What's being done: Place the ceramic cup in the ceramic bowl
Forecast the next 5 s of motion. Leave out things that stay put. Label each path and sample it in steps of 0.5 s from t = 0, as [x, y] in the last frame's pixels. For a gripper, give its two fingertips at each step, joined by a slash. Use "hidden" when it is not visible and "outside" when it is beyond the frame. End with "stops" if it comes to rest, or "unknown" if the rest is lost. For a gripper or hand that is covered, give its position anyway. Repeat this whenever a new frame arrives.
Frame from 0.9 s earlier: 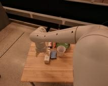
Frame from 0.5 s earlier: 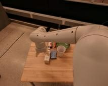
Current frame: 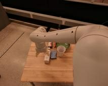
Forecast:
robot's right gripper: [38, 57]/[48, 56] [38, 57]/[48, 56] [38, 57]/[48, 56] [39, 55]/[50, 53] [44, 49]/[54, 46] [48, 51]/[57, 48] [53, 51]/[62, 49] [53, 51]/[62, 49] [56, 50]/[64, 48] [53, 51]/[61, 49] [54, 52]/[58, 51]

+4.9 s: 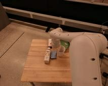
translucent white cup: [61, 51] [62, 50] [62, 40] [64, 38] [66, 37] [66, 37] [64, 38] [64, 39] [64, 40] hidden hidden
robot's right gripper: [54, 52]/[58, 51] [58, 49]/[59, 49] [58, 41]/[58, 41] [60, 39]/[61, 39] [61, 37]/[62, 37] [61, 34]/[62, 34] [59, 36]/[59, 36] [59, 37]/[60, 37] [59, 40]/[59, 40] [57, 42]/[60, 41] [54, 42]/[62, 39]

